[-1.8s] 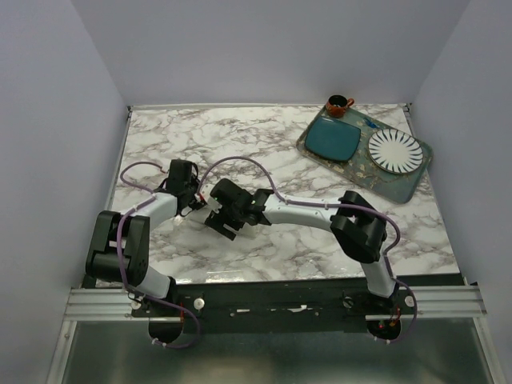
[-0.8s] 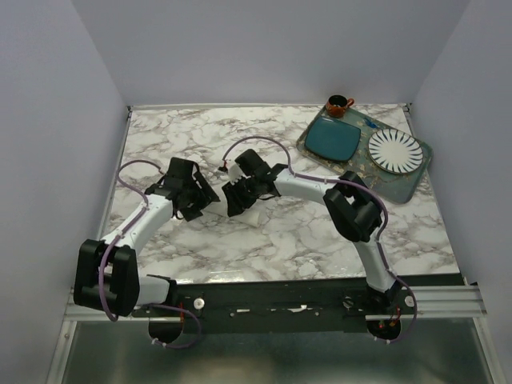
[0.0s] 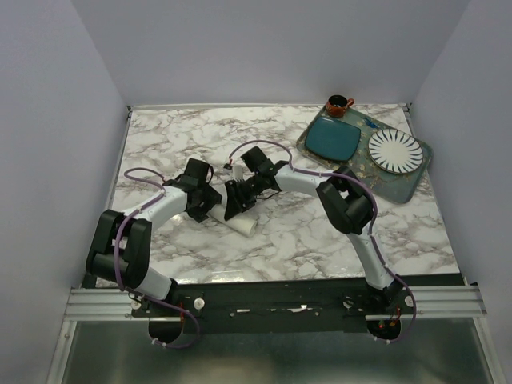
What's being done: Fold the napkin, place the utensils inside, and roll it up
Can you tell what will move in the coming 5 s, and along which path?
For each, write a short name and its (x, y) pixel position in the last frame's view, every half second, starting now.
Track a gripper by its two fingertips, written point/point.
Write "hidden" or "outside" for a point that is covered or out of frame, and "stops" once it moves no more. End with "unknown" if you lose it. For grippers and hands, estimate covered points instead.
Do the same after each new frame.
white cloth napkin: (230, 214) (230, 214) (230, 213) (231, 210) (233, 208) (235, 210) (235, 211) (236, 210) stops
robot's left gripper: (208, 215)/(219, 203) (209, 212)/(215, 205) (210, 211)/(215, 205) (206, 213)/(219, 198) (205, 203)/(220, 189) (212, 203)/(224, 192) (216, 200)/(220, 196) (217, 201)/(220, 197) (217, 201)/(221, 197) (205, 205)/(219, 193) (210, 199)/(222, 189)
robot's right gripper: (225, 220)/(231, 218) (228, 221)/(242, 211) (225, 226)/(240, 208) (228, 220)/(235, 213) (231, 213)/(236, 213) (231, 214)/(237, 217) (232, 210)/(245, 206) (224, 223)/(239, 207) (233, 216)/(241, 207) (235, 211)/(237, 209) (234, 209)/(236, 209)

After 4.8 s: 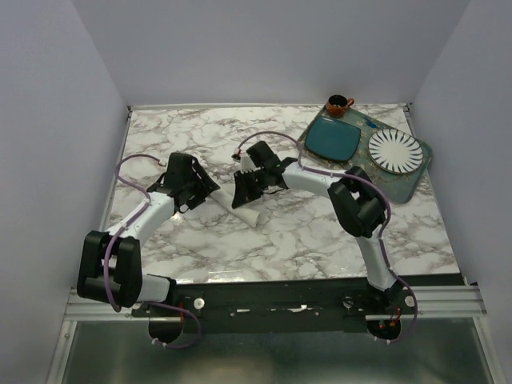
robot's left gripper: (205, 199)/(219, 187) (218, 196)/(223, 191) (222, 193)/(226, 189) (224, 192)/(227, 188) (226, 192)/(229, 188) (221, 192)/(228, 185) (201, 194)/(214, 182) (215, 199)/(228, 187) (219, 194)/(223, 190) stops
robot's right gripper: (233, 208)/(235, 207) (233, 210)/(235, 211) (234, 208)/(241, 209) (225, 211)/(242, 198) (228, 218)/(244, 200) (233, 209)/(240, 202) (233, 206)/(239, 202) (233, 207)/(238, 206) (233, 206)/(239, 206) (225, 208)/(242, 198) (225, 211)/(242, 196)

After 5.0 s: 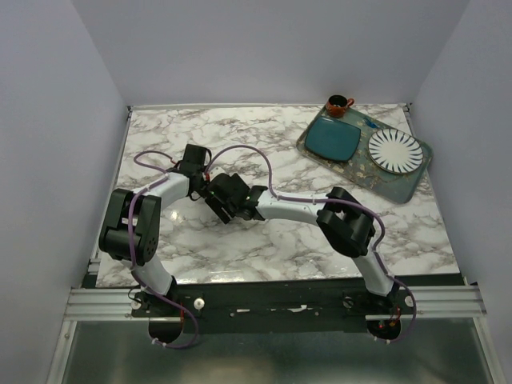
white cloth napkin: (241, 204) (241, 202) (242, 199) (244, 199) (245, 202) (245, 202) (245, 200) (245, 198) (248, 194) (249, 200) (249, 202)
robot's left gripper: (220, 191)/(222, 189) (219, 191)/(221, 188) (209, 197)/(223, 184) (215, 195)/(232, 181) (224, 190)/(235, 181) (226, 188)/(231, 184) (225, 188)/(229, 185) (224, 190)/(229, 185) (215, 188)/(231, 175) (227, 191)/(243, 180) (228, 188)/(237, 182)
robot's right gripper: (225, 212)/(242, 197) (229, 206)/(240, 195) (234, 202)/(241, 198) (238, 199)/(244, 199) (236, 201)/(243, 201) (231, 202)/(247, 195) (228, 206)/(247, 190) (235, 206)/(244, 198) (241, 198)/(247, 196) stops

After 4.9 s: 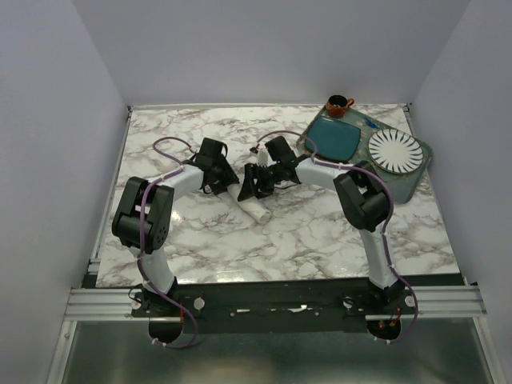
robot's right gripper: (238, 200)/(248, 200) (231, 208)/(249, 196) (236, 204)/(253, 189) (241, 201)/(249, 195) (243, 196)/(251, 195) (239, 199)/(247, 199) (238, 198)/(248, 198) (238, 200)/(257, 189) stops

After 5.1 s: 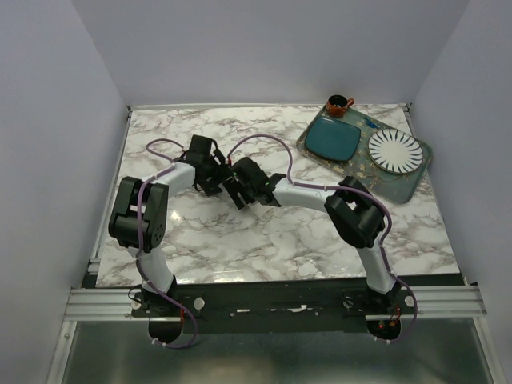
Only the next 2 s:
robot's left gripper: (222, 189)/(237, 176) (213, 182)/(229, 168) (194, 183)/(210, 169) (196, 197)/(212, 183) (238, 172)/(259, 168)
robot's right gripper: (238, 200)/(256, 187) (235, 199)/(255, 185) (231, 184)/(252, 172) (237, 189)/(257, 177) (297, 180)/(324, 170)

